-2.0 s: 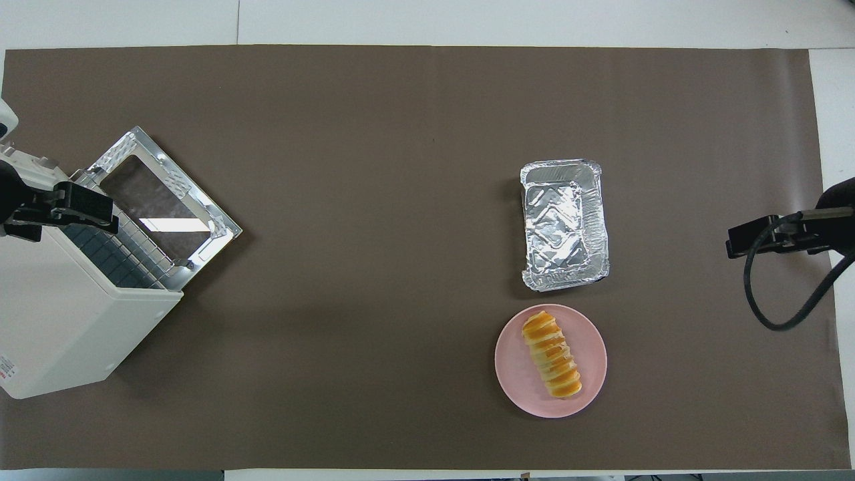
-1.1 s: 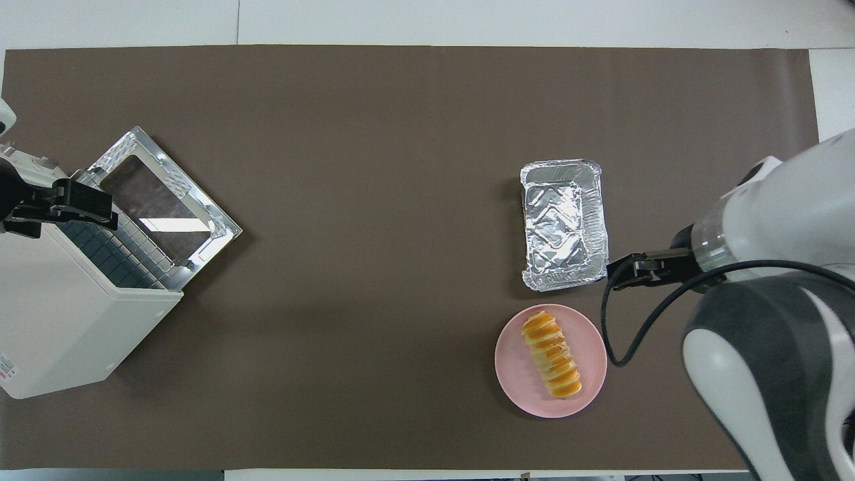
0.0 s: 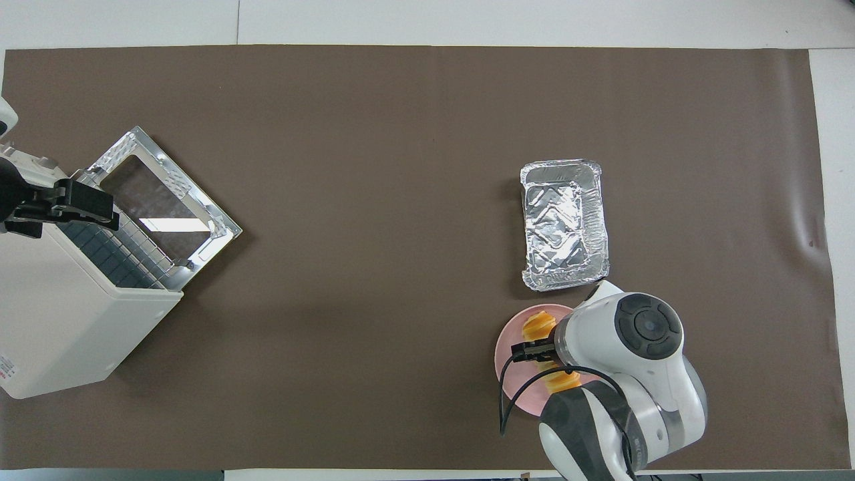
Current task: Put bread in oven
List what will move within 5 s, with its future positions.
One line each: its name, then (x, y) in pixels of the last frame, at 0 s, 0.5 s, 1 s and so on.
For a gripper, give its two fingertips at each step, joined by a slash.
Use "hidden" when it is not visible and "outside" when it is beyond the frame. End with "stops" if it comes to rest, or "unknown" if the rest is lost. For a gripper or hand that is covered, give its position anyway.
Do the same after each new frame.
golden bread roll: (552, 354) (549, 355) (568, 340) (566, 242) (554, 223) (553, 226) (553, 227) (553, 227) (556, 226) stops
robot's right gripper: (570, 350)/(524, 355) (556, 357)/(540, 359) (571, 339)/(565, 340) (574, 233)/(569, 233) (555, 222)/(551, 222) (560, 230)/(549, 230) (635, 202)/(586, 203) (649, 225)/(602, 224) (634, 227)/(593, 225) (608, 232)/(592, 231) (598, 227)/(597, 227)

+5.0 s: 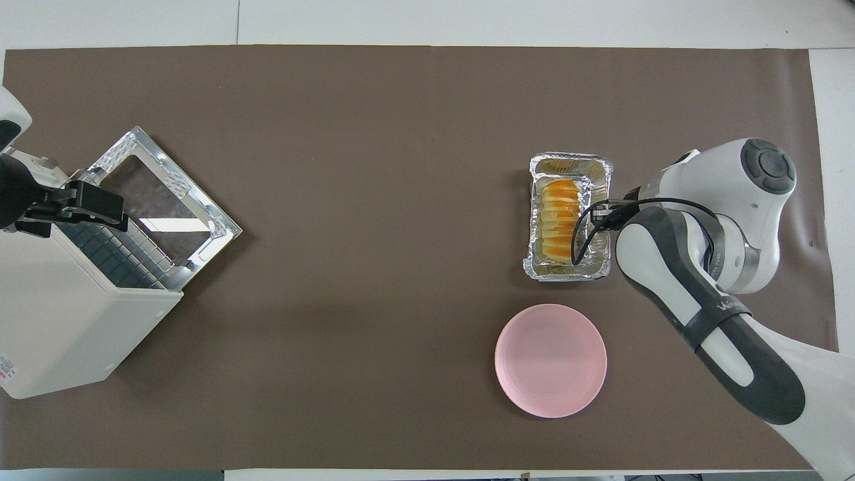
golden bread roll: (560, 220) (506, 187) (380, 184) (330, 195) (330, 196) (330, 196) (330, 196) hidden hidden hidden hidden
aluminium foil tray: (569, 216) (509, 182) (379, 179) (327, 190) stops
robot's left gripper: (119, 222)/(46, 228) (119, 222)/(46, 229) (118, 222)/(45, 229) (117, 223)/(43, 230) (118, 216)/(45, 222) (201, 195)/(134, 194) (334, 178)/(278, 178) (381, 192)/(330, 193) (382, 193)/(332, 194) (382, 199)/(334, 201) (378, 202)/(342, 207)
robot's right gripper: (598, 227)/(597, 227) (541, 191)/(540, 191) (415, 192)/(414, 192) (363, 205)/(362, 204) (388, 201)/(359, 195) (512, 155)/(457, 153) (703, 192)/(638, 196) (752, 227)/(682, 229) (755, 237)/(685, 239) (772, 248)/(701, 248) (787, 254)/(716, 251)

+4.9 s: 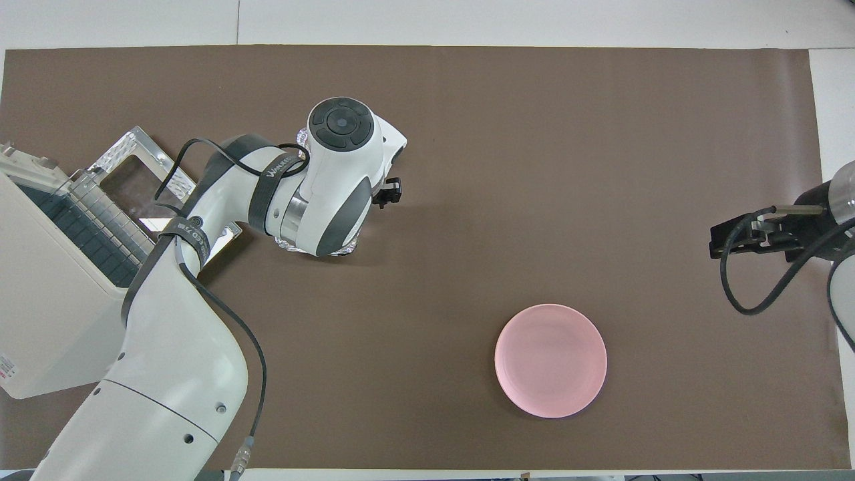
golden bread roll: hidden (327, 216) (284, 197) (203, 178) (150, 192) (117, 221) (98, 238) (92, 245) stops
aluminium foil tray: (329, 191) (324, 207) (278, 195) (196, 179) (142, 193) (109, 218) (91, 231) (85, 234) stops
robot's left gripper: (380, 201)/(339, 205) (363, 206)/(356, 208) (330, 189)/(329, 189) (226, 142)/(226, 143) (169, 165)/(168, 166) (143, 192)/(142, 192) (130, 212)/(129, 213) (120, 223)/(119, 223) (136, 207)/(96, 224) (125, 175)/(61, 191) (84, 201)/(11, 205)

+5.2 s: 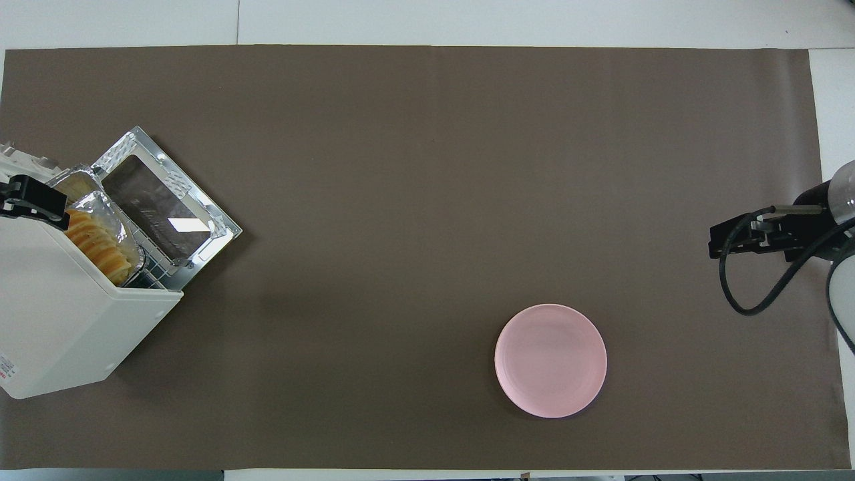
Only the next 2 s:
robot's left gripper: (59, 221)/outside (62, 235)/outside (78, 240)/(2, 238) (92, 229)/(17, 230) (101, 232)/(27, 232)

